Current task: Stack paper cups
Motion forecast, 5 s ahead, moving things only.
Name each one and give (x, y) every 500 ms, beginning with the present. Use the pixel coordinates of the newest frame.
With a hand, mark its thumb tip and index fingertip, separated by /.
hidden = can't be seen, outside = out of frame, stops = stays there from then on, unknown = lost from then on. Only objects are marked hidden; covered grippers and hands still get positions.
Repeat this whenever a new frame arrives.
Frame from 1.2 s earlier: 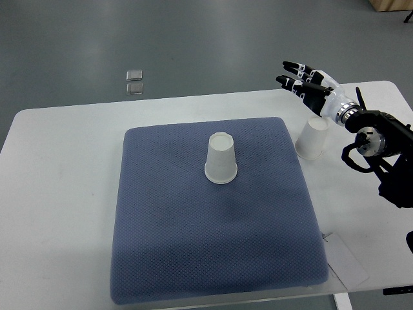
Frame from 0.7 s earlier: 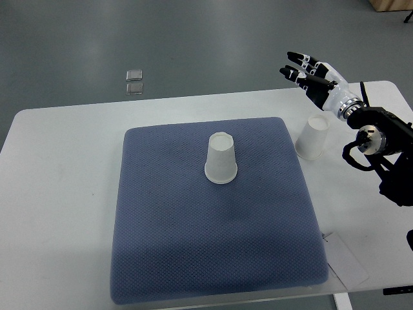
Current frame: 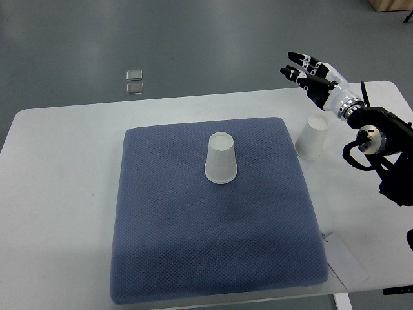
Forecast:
five-fingered robot hand: (281, 70)/(288, 54) (289, 70)/(296, 53) (296, 67)/(303, 50) (305, 78)/(308, 60) (318, 99)/(314, 78) (331, 119)/(320, 95) (329, 127)/(316, 103) (323, 131)/(311, 108) (320, 135)/(307, 113) (322, 138)/(308, 116) (324, 134)/(311, 113)

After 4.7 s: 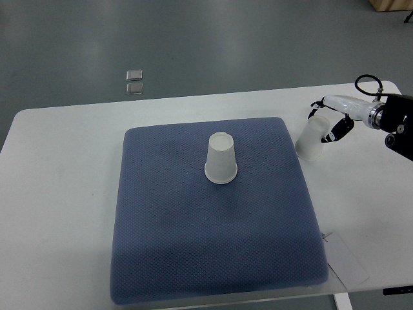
white paper cup: (312, 139) (316, 127) (297, 94) (248, 69) (224, 105) (226, 121) (221, 128) (217, 135) (219, 151) (220, 156) (220, 156)
five-fingered robot hand: (322, 140)/(308, 118) (325, 129)/(313, 108) (308, 95)/(294, 73) (263, 68)/(242, 46) (238, 102)/(212, 83) (240, 118)/(214, 101) (235, 125)/(209, 108) (230, 132)/(205, 116) (236, 131)/(209, 112) (252, 108)/(234, 89) (272, 75)/(268, 58)

